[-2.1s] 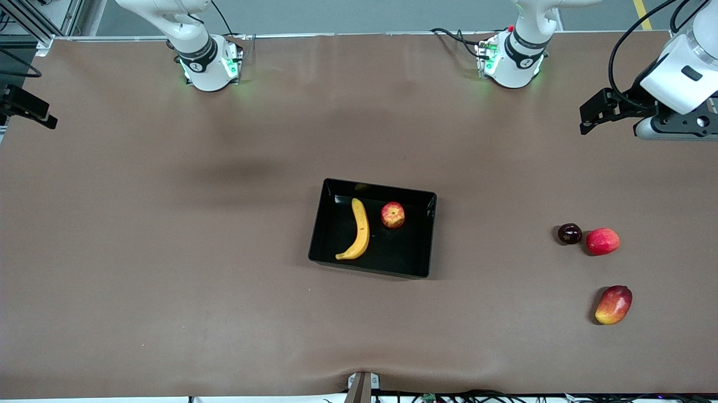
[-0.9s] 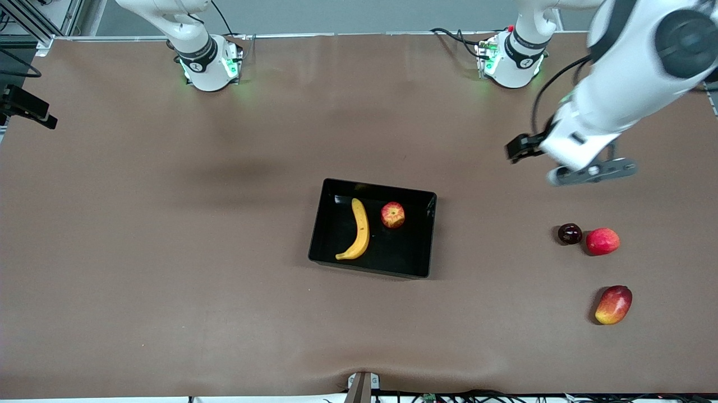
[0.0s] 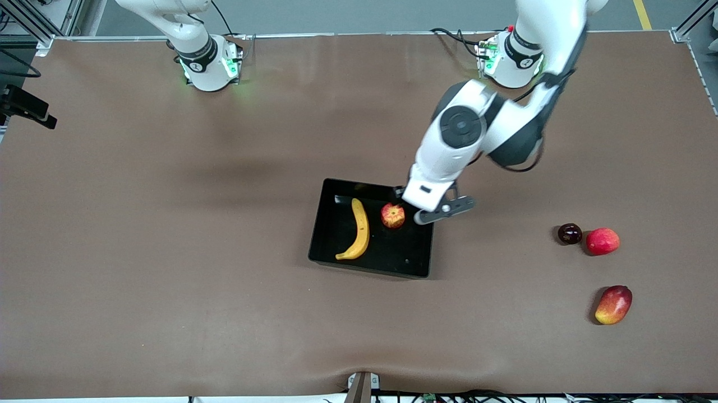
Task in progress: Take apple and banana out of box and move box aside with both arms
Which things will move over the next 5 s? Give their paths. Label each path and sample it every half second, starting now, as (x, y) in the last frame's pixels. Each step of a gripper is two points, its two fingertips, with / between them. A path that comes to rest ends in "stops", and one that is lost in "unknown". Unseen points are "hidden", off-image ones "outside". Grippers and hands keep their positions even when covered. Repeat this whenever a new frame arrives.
red-yellow apple: (393, 215) (393, 215) hidden (390, 222) (412, 232) (482, 252) (524, 263) (545, 269) stops
robot's left gripper: (399, 204)/(431, 194) (379, 214)/(407, 205) (377, 214)/(404, 206) (378, 220)/(398, 214) (401, 228)/(424, 221) (470, 246)/(494, 241) (514, 259)/(537, 256) (538, 267)/(559, 264) (542, 267)/(562, 264) (537, 269)/(567, 265) (501, 253)/(534, 249)

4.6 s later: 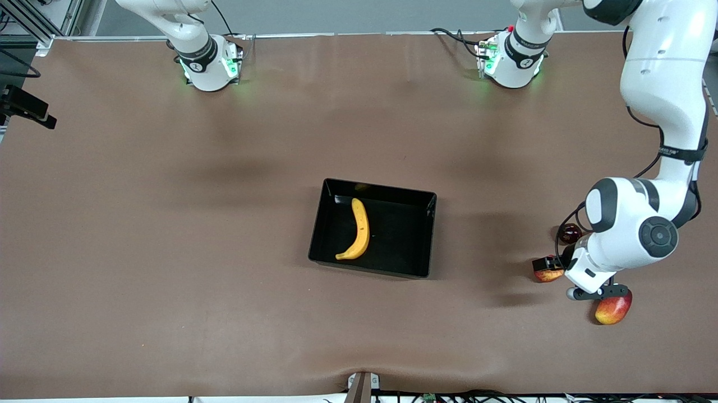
yellow banana: (358, 232) (358, 232) (358, 232) (358, 232) (358, 232) (355, 230) (357, 239) (394, 254) (442, 268) (520, 277) (565, 285)
robot's left gripper: (537, 268)/(567, 265) (492, 250)/(525, 247) (408, 224)/(441, 221) (363, 222)/(394, 223) (352, 226)/(380, 229) (353, 227)/(369, 229) (359, 239)/(370, 241) (367, 243)/(379, 245) (436, 263)/(450, 264) (520, 273)/(534, 276) (573, 283)/(587, 287)
robot's right gripper: (5, 121)/(53, 124) (5, 121)/(53, 124) (5, 121)/(53, 124) (4, 122)/(51, 125) (9, 143)/(55, 146) (20, 174)/(62, 179) (84, 193)/(116, 195) (160, 194)/(195, 194) (234, 204)/(267, 205) (283, 222)/(314, 223) (306, 229)/(332, 229)

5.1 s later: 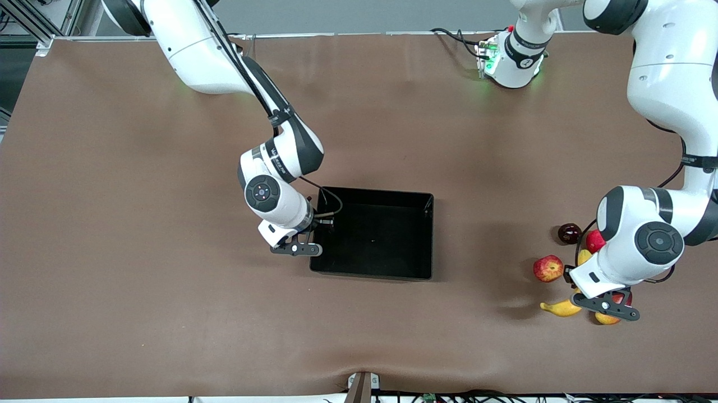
black box: (372, 233) (345, 234) (318, 234) (287, 235) (231, 235) (176, 234) (164, 229) (167, 222) stops
robot's left gripper: (575, 286)/(589, 289) (577, 287)/(590, 291) (574, 286)/(587, 289) (570, 287)/(600, 294) (579, 290)/(617, 299) (596, 278)/(638, 284) (606, 235)/(653, 236) (618, 188)/(670, 188) (619, 150)/(671, 149) (614, 140)/(665, 140) (607, 140)/(657, 140)
robot's right gripper: (310, 230)/(330, 230) (318, 233)/(320, 233) (289, 236)/(291, 236) (222, 235)/(224, 235) (157, 241)/(159, 241) (115, 237)/(116, 237) (111, 226)/(113, 226) (117, 221)/(119, 221) (112, 224)/(124, 223) (71, 237)/(101, 233) (16, 243)/(52, 244)

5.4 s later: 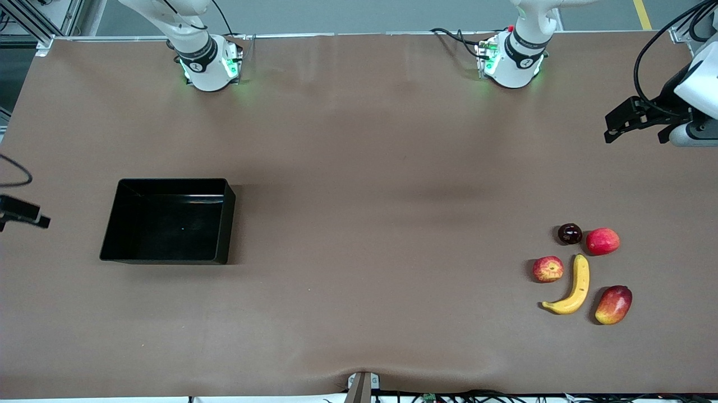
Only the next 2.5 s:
robot's right gripper: (3, 227)/(46, 224) (9, 165)/(53, 164) (39, 133)/(89, 133) (32, 144)/(81, 144) (32, 136)/(78, 137) (20, 132)/(67, 133)

